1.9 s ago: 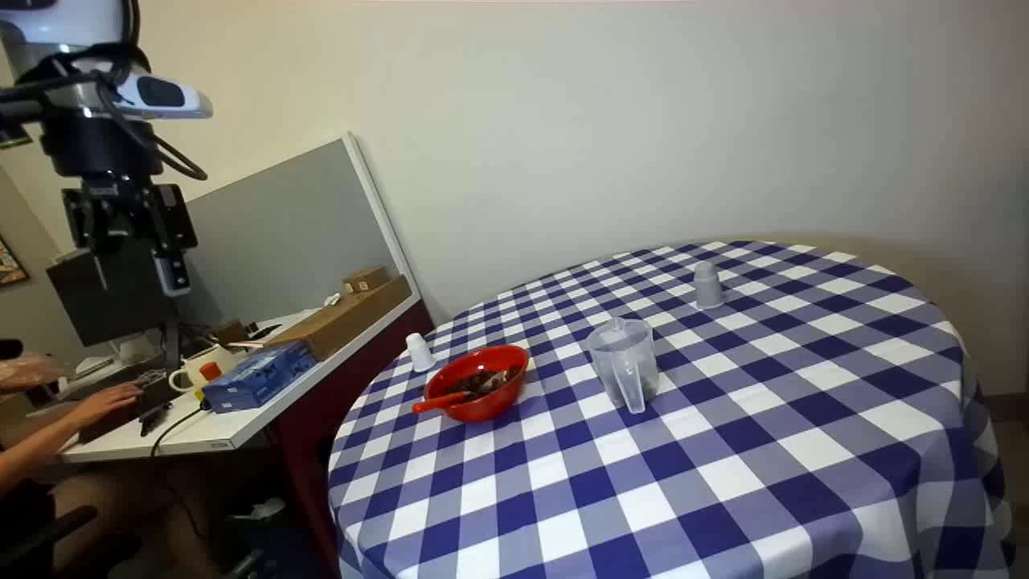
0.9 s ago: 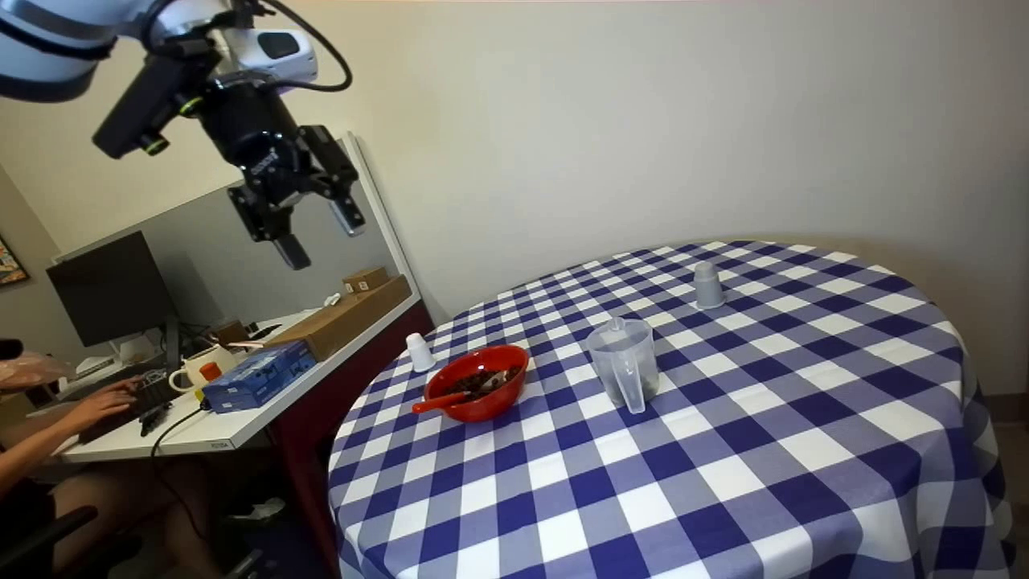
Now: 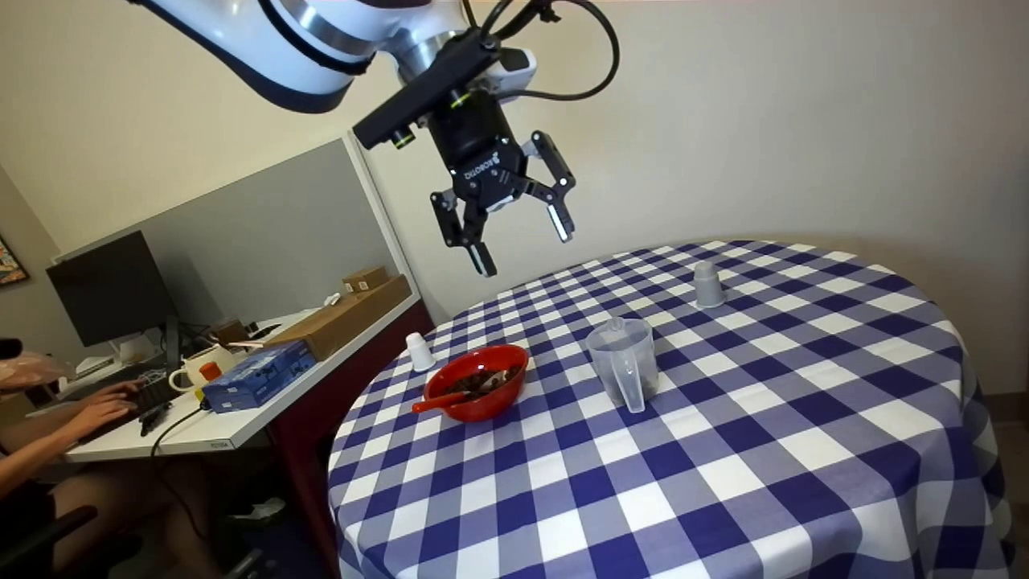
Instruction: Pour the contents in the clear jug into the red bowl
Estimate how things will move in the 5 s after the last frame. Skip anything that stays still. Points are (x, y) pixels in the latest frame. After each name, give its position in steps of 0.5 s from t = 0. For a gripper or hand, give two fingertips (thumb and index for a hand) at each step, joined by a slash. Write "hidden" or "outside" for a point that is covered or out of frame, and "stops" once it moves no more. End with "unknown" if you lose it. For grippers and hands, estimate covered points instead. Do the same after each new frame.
clear plastic jug: (624, 363) (624, 363) (624, 363) (624, 363) (627, 358) (630, 354) (631, 354) (631, 356) (627, 359) (624, 360) (609, 343)
small dark pellets: (633, 391) (633, 391) (633, 391) (634, 390) (637, 386) (640, 382) (641, 381) (640, 383) (637, 386) (633, 388) (621, 369)
human hand on the left: (109, 396)/(138, 386) (111, 396)/(140, 388) (110, 396)/(138, 386) (104, 398)/(129, 383) (96, 401)/(117, 386) (88, 404)/(104, 388) (75, 399)/(91, 384) (59, 388)/(77, 376) (51, 383)/(71, 372) (51, 383)/(71, 372) (44, 407)/(62, 395)
human hand on the right: (106, 409)/(133, 402) (106, 407)/(135, 398) (108, 407)/(137, 399) (113, 409)/(143, 401) (113, 409)/(142, 401) (113, 410)/(142, 402) (112, 409)/(140, 401) (110, 408)/(138, 400) (101, 410)/(129, 401) (90, 414)/(117, 404) (83, 415)/(110, 405)
gripper: (567, 243)/(497, 276) (619, 269)/(547, 298) (635, 316)/(566, 337) (663, 339)/(590, 358) (660, 364)/(592, 379) (645, 374)/(617, 380) (637, 371)/(631, 372) (644, 371)/(613, 378) (644, 371)/(602, 380) (633, 376)/(613, 381) (625, 367)/(604, 373)

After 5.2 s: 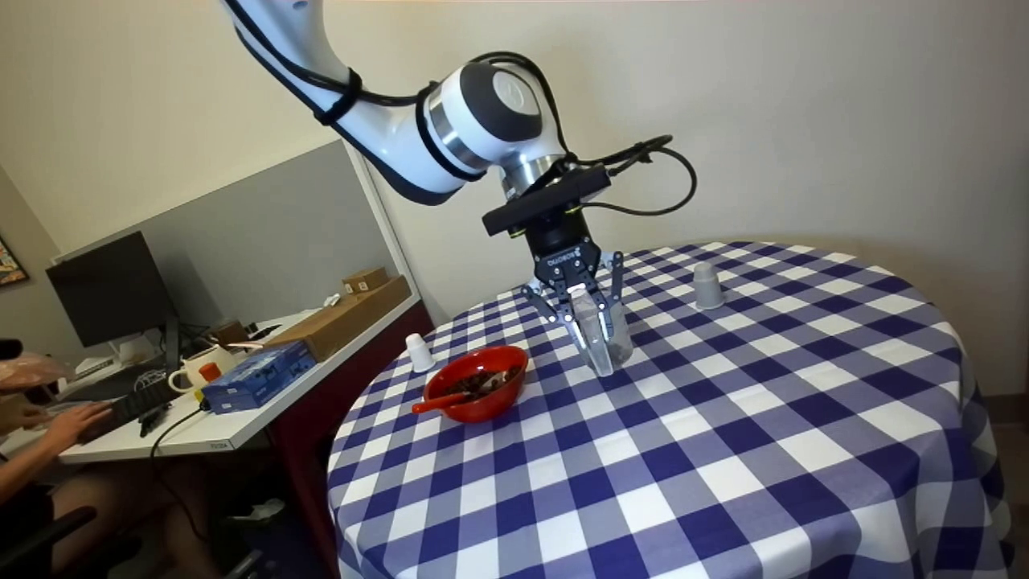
clear plastic jug: (598, 330) (548, 284) (497, 288) (462, 294) (466, 298) (475, 292) (475, 272) (472, 259) (470, 245) (468, 238) (466, 233)
small dark pellets: (611, 355) (567, 309) (521, 307) (489, 310) (491, 316) (499, 309) (499, 289) (496, 275) (492, 259) (489, 254) (486, 249)
human hand on the left: (39, 425)/(55, 413) (46, 426)/(67, 412) (43, 417)/(61, 403) (36, 410)/(51, 396) (24, 413)/(37, 399) (19, 421)/(32, 408) (18, 421)/(31, 407) (17, 421)/(30, 406) (16, 418)/(29, 404) (23, 421)/(37, 407) (31, 425)/(47, 411)
human hand on the right: (80, 415)/(106, 405) (73, 415)/(96, 404) (76, 409)/(101, 397) (74, 403)/(99, 392) (61, 402)/(81, 396) (50, 407)/(66, 402) (44, 409)/(58, 400) (44, 407)/(60, 399) (39, 401)/(52, 390) (50, 406)/(67, 395) (62, 412)/(84, 402)
gripper: (610, 343)/(591, 350) (558, 280)/(544, 293) (496, 264)/(486, 281) (461, 265)/(456, 284) (460, 271)/(458, 289) (470, 265)/(470, 282) (461, 243)/(465, 257) (455, 232)/(461, 246) (448, 219)/(455, 231) (443, 211)/(451, 221) (438, 205)/(447, 215)

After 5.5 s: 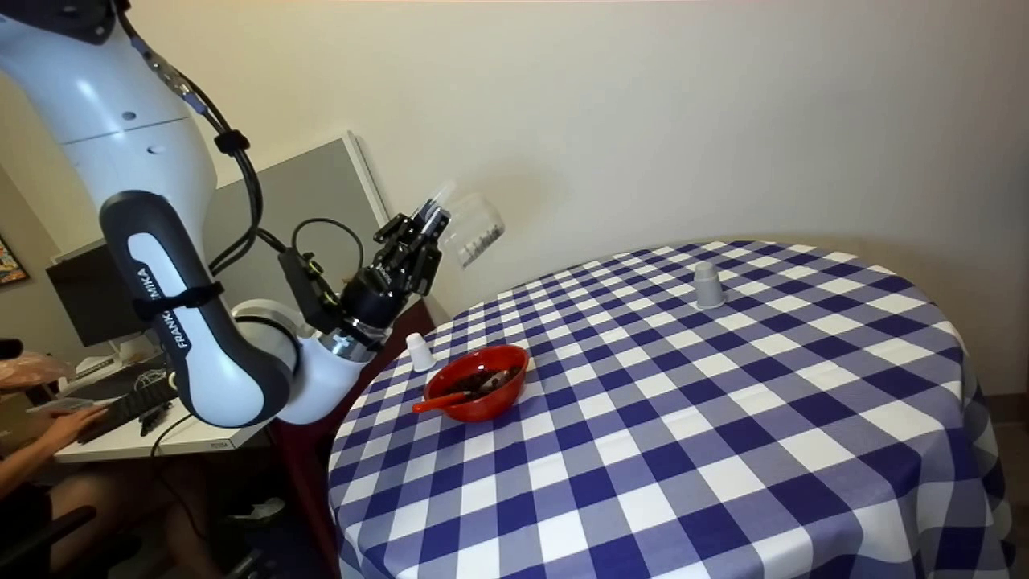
clear plastic jug: (465, 227) (463, 225) (466, 223) (468, 222) (468, 222) (474, 229) (486, 243) (499, 257) (507, 255) (512, 245) (524, 249)
small dark pellets: (482, 244) (473, 252) (475, 341) (481, 382) stops
human hand on the left: (40, 429)/(58, 415) (101, 395)/(132, 379) (110, 396)/(141, 382) stops
gripper: (435, 202)/(444, 211) (432, 201)/(441, 210) (435, 198)/(445, 206) (438, 199)/(448, 207) (436, 199)/(445, 207) (437, 199)/(446, 207) (455, 202)/(463, 214) (479, 227)/(484, 244) (482, 240)/(484, 259) (491, 228)/(490, 249) (506, 247)/(500, 267)

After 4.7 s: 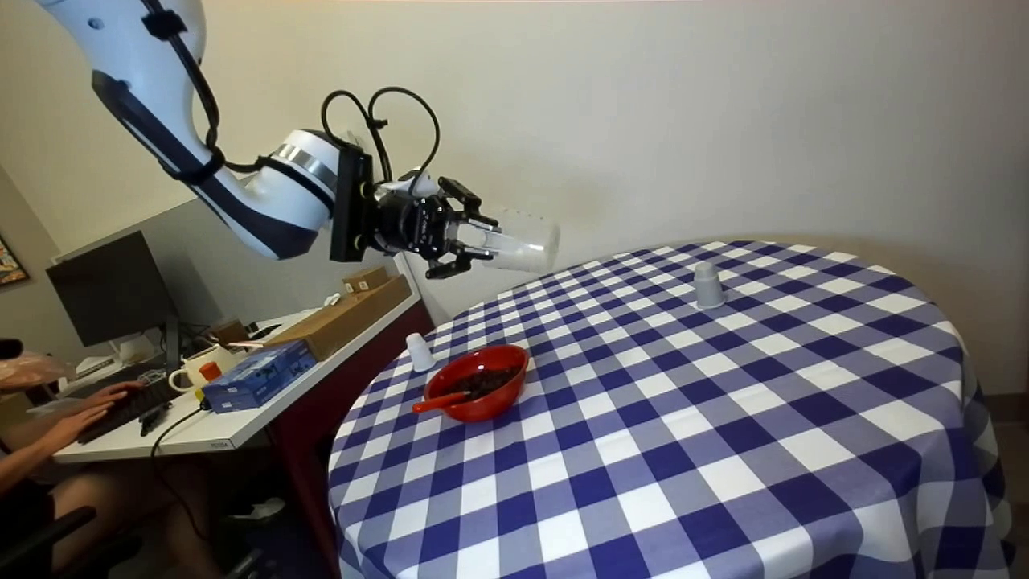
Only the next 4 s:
clear plastic jug: (514, 240) (532, 256) (549, 273) (566, 297) (583, 327) (598, 356) (593, 380) stops
gripper: (500, 229)/(497, 250) (508, 264)/(499, 281) (525, 280)/(513, 292) (547, 305)/(532, 312) (565, 340)/(550, 343) (580, 376)/(563, 375) (577, 401)/(560, 400) (587, 404)/(549, 401) (585, 341)/(525, 342)

